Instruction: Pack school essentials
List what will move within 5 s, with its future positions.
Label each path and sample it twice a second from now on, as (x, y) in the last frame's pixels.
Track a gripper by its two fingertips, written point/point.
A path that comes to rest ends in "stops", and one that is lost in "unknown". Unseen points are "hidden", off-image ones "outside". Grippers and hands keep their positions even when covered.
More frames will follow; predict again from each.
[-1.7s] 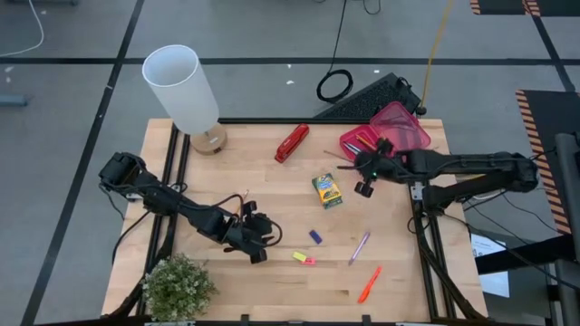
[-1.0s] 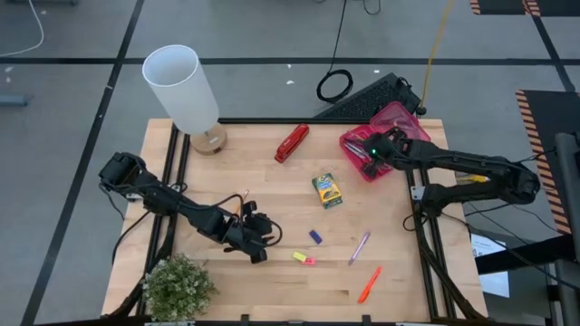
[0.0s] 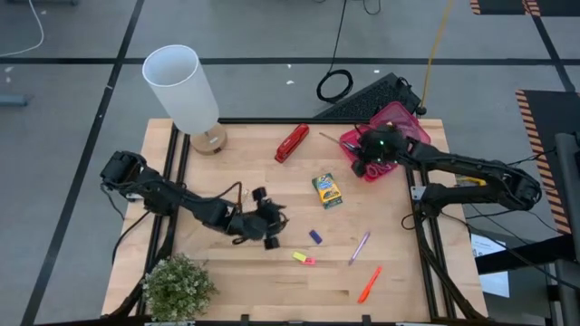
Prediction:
brown pencil: (341, 143) (335, 150) (330, 157) (323, 165) (317, 174) (317, 174) (311, 170) (286, 169) (289, 172) (292, 175) (301, 177)
robot's left gripper: (286, 207)/(289, 219) (311, 162)/(315, 173) (322, 163)/(324, 179) (323, 168)/(324, 181) (324, 167)/(325, 179) (324, 171)/(325, 178) (320, 168)/(320, 169) (297, 168)/(297, 169) (291, 173)/(291, 174) stops
robot's right gripper: (350, 151)/(350, 150) (339, 150)/(339, 150) (338, 167)/(338, 166) (331, 176)/(331, 175) (322, 177)/(322, 176) (323, 177)/(323, 176) (321, 185)/(322, 174) (318, 183)/(323, 166) (305, 186)/(309, 173) (290, 182)/(293, 172) (293, 179)/(294, 178)

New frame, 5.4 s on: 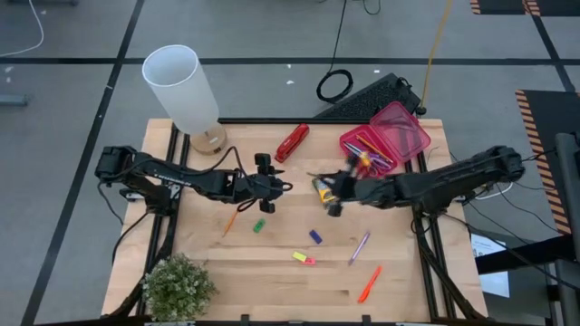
brown pencil: (329, 178) (361, 156) (374, 148) stops
robot's left gripper: (285, 171)/(285, 182) (285, 170)/(286, 182) (289, 171)/(290, 183) (289, 172)/(291, 184) (290, 172)/(292, 184) (290, 172)/(292, 184) (289, 173)/(290, 185) (260, 183)/(265, 193) (237, 204)/(245, 212) (226, 218)/(234, 226) (225, 221)/(233, 228)
robot's right gripper: (319, 176)/(319, 176) (365, 149)/(366, 148) (377, 139)/(378, 138) (376, 139)/(377, 139) (378, 137)/(379, 136) (376, 136)/(378, 135) (363, 140)/(365, 138) (346, 155)/(347, 153) (343, 167)/(344, 165) stops

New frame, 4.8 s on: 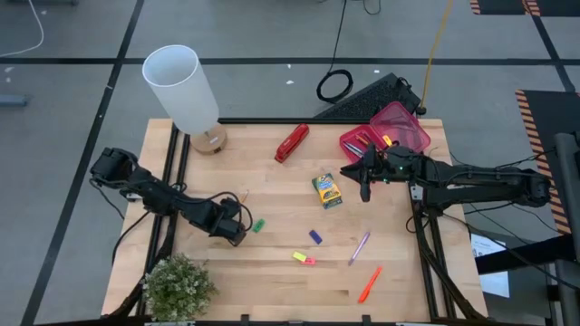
orange pencil: (236, 214) (236, 214) (241, 216) (242, 215) (248, 215) (248, 217) (267, 234) (284, 250) stops
robot's left gripper: (225, 222)/(233, 229) (226, 223)/(231, 227) (228, 223)/(229, 225) (230, 223)/(230, 224) (231, 220)/(232, 221) (247, 216)/(247, 217) (254, 218)/(254, 220) (257, 228)/(258, 232) (261, 231)/(261, 235) stops
robot's right gripper: (340, 171)/(341, 169) (340, 170)/(340, 168) (340, 170)/(340, 168) (336, 172)/(337, 169) (320, 182)/(320, 180) (302, 203)/(302, 196) (297, 215)/(295, 205) (302, 236)/(298, 228) (304, 245)/(300, 237) (305, 245)/(301, 238) (303, 240)/(302, 238)

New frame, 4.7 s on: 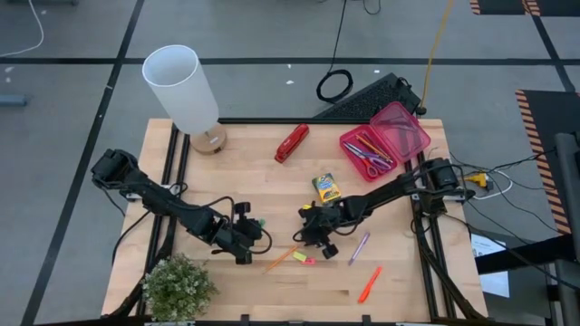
orange pencil: (285, 255) (283, 252) (282, 248) (301, 229) (347, 182) (364, 152) (371, 138) (373, 144) stops
robot's left gripper: (263, 231)/(263, 235) (263, 231)/(263, 235) (263, 229)/(263, 233) (262, 218)/(263, 222) (262, 214)/(263, 217) (262, 207)/(264, 211) (266, 209)/(267, 213) stops
robot's right gripper: (305, 244)/(302, 239) (303, 239)/(302, 238) (303, 237)/(302, 236) (315, 227)/(315, 226) (345, 184)/(345, 183) (371, 150)/(372, 150) (384, 147)/(385, 146) (388, 152)/(389, 151) (391, 156)/(392, 155) stops

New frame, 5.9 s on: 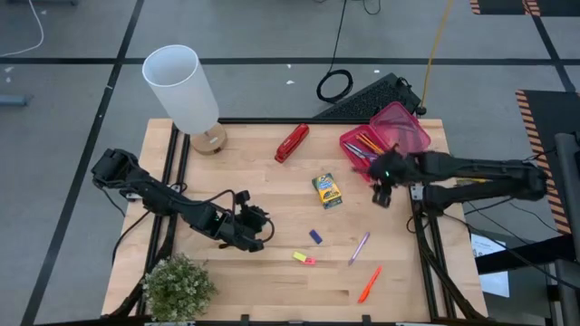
light purple pen: (360, 248) (360, 248) (360, 248) (360, 248) (360, 248) (358, 247) (353, 239) (351, 217) (357, 179) (370, 148) (377, 141)
robot's left gripper: (269, 214)/(270, 218) (272, 210)/(273, 213) (273, 202)/(274, 206) (273, 199)/(274, 203) (273, 201)/(274, 204) (273, 201)/(274, 204) (275, 201)/(276, 204) (275, 204)/(276, 208) stops
robot's right gripper: (370, 185)/(374, 176) (376, 229)/(375, 219) (363, 246)/(359, 236) (360, 252)/(355, 243) (363, 248)/(360, 242) (361, 247)/(360, 245) (358, 243)/(357, 241) (354, 227)/(354, 225) (359, 189)/(360, 188) (375, 157)/(376, 156) (383, 147)/(384, 146)

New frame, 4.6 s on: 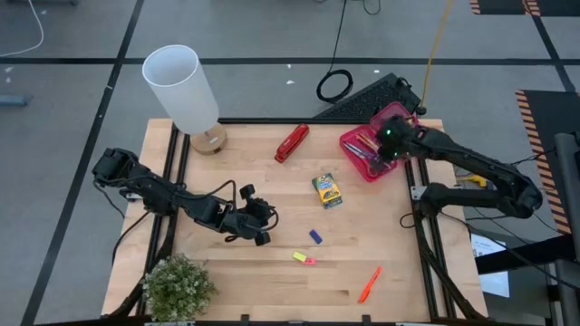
bright orange pen: (370, 284) (370, 284) (370, 284) (370, 284) (370, 284) (370, 284) (370, 284) (370, 284) (368, 284) (360, 282) (354, 278)
robot's right gripper: (379, 152)/(380, 151) (382, 147)/(383, 146) (378, 149)/(379, 148) (378, 149)/(383, 145) (364, 175)/(368, 169) (371, 238)/(371, 230) (375, 277)/(372, 268) (378, 281)/(373, 273) (377, 278)/(375, 276) (370, 281)/(369, 280) (359, 274)/(359, 273)

